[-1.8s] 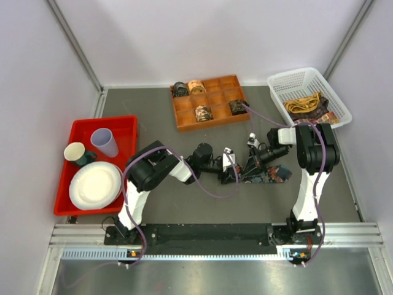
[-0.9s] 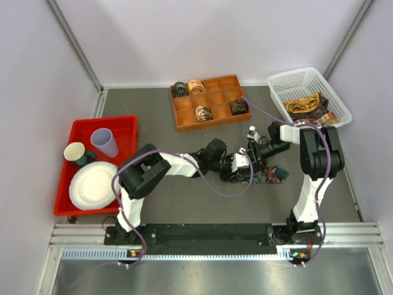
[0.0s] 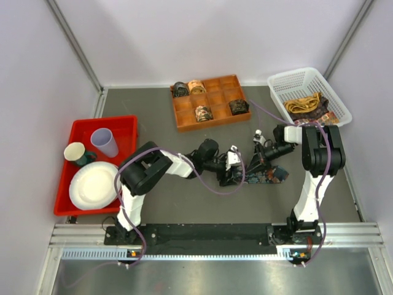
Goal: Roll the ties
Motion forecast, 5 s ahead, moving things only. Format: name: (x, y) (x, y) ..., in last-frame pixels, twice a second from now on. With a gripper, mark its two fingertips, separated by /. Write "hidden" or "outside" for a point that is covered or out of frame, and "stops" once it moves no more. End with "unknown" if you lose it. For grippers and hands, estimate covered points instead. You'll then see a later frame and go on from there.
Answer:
blue floral tie: (261, 176) (261, 179) (256, 181) (254, 181) stops
robot's left gripper: (238, 169)/(239, 184) (243, 171)/(243, 180) (233, 175)/(233, 183) (232, 173)/(234, 181) (232, 171)/(233, 179) (230, 171)/(231, 179) (230, 171)/(230, 179) (229, 174)/(229, 183) stops
robot's right gripper: (246, 173)/(246, 173) (247, 174)/(247, 174) (249, 174)/(250, 174) (251, 178)/(251, 178) (255, 182)/(255, 182) (256, 178)/(256, 178) (256, 178)/(256, 178) (254, 175)/(256, 175) (239, 169)/(243, 172) (233, 174)/(237, 176) (236, 177)/(236, 177)

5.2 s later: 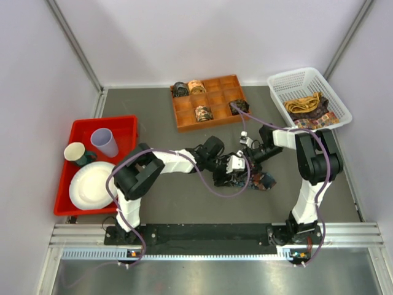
blue floral tie: (252, 180) (252, 183) (251, 184) (250, 183) (248, 177) (247, 170) (248, 170) stops
robot's left gripper: (233, 172)/(232, 186) (237, 173)/(236, 183) (236, 174)/(235, 184) (234, 176)/(233, 186) (233, 176)/(233, 186) (231, 166)/(232, 175) stops
robot's right gripper: (237, 178)/(237, 178) (241, 181)/(241, 181) (243, 178)/(244, 179) (264, 178)/(271, 176) (261, 180)/(261, 180) (262, 163)/(262, 163) (261, 157)/(266, 157) (241, 165)/(245, 167) (235, 167)/(238, 168) (237, 168)/(237, 168) (237, 167)/(240, 169)

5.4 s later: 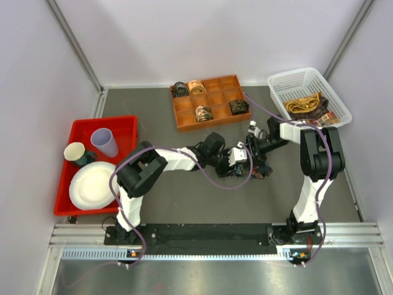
robot's left gripper: (234, 167)/(235, 176) (234, 167)/(235, 176) (237, 165)/(238, 182) (241, 168)/(241, 173) (240, 168)/(240, 175) (240, 168)/(241, 176) (239, 166)/(240, 179) (243, 167)/(244, 176) (237, 169)/(238, 177) (233, 170)/(233, 179) (231, 169)/(232, 181)
robot's right gripper: (238, 164)/(243, 167) (239, 167)/(239, 167) (241, 168)/(241, 168) (242, 167)/(242, 167) (246, 162)/(250, 165) (242, 168)/(242, 168) (244, 169)/(244, 169) (248, 170)/(248, 170) (246, 168)/(250, 170) (236, 166)/(241, 170) (238, 169)/(238, 169)

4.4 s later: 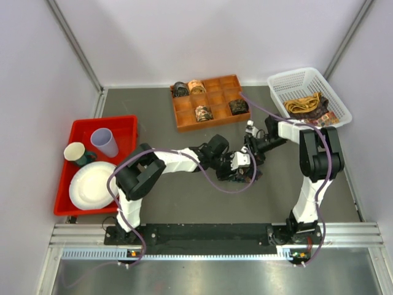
robot's right gripper: (237, 165)/(243, 168) (238, 169)/(238, 169) (239, 169)/(239, 169) (240, 168)/(240, 168) (252, 164)/(260, 169) (247, 168)/(258, 178) (243, 169)/(249, 174) (242, 171)/(246, 174) (245, 172)/(245, 172) stops

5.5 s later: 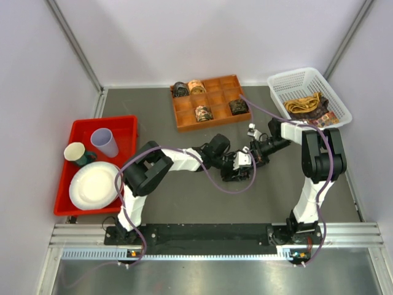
blue floral tie: (241, 173) (242, 169) (242, 151) (230, 105) (226, 102) (227, 106) (228, 103) (236, 115) (245, 137) (248, 142) (248, 140)
orange compartment tray: (211, 103) (211, 103) (211, 103) (211, 103) (211, 103) (211, 103) (211, 103) (227, 122) (234, 132) stops
robot's left gripper: (240, 169)/(240, 180) (236, 164)/(236, 183) (198, 143)/(206, 162) (182, 152)/(194, 167) (178, 153)/(191, 167) (180, 111)/(185, 124) (188, 126)/(189, 133) (201, 149)/(201, 150) (212, 163)/(212, 164) stops
robot's right gripper: (244, 170)/(244, 170) (245, 168)/(245, 168) (250, 148)/(250, 148) (236, 97)/(236, 97) (232, 104)/(232, 104) (232, 107)/(232, 107) (233, 102)/(233, 102) (240, 114)/(240, 114) (252, 137)/(252, 137) stops

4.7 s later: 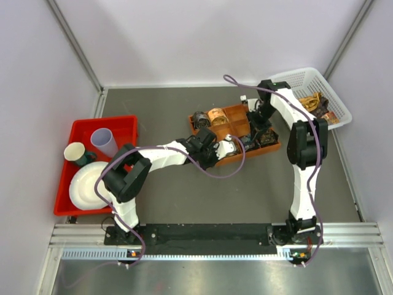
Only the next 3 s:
blue floral tie: (249, 143) (248, 141) (249, 141) (247, 136) (242, 120) (233, 116) (229, 116)
orange compartment tray: (235, 133) (233, 133) (233, 133) (232, 128) (229, 113) (223, 107) (220, 106)
robot's left gripper: (213, 165)/(214, 166) (213, 165)/(214, 166) (213, 165)/(213, 166) (213, 162)/(213, 163) (206, 141)/(206, 142) (186, 114)/(193, 131) (162, 105)/(180, 118)
robot's right gripper: (253, 141)/(253, 141) (251, 138)/(251, 138) (249, 138)/(255, 137) (247, 123)/(260, 118) (256, 116)/(272, 112) (264, 111)/(281, 107) (281, 118)/(299, 116)

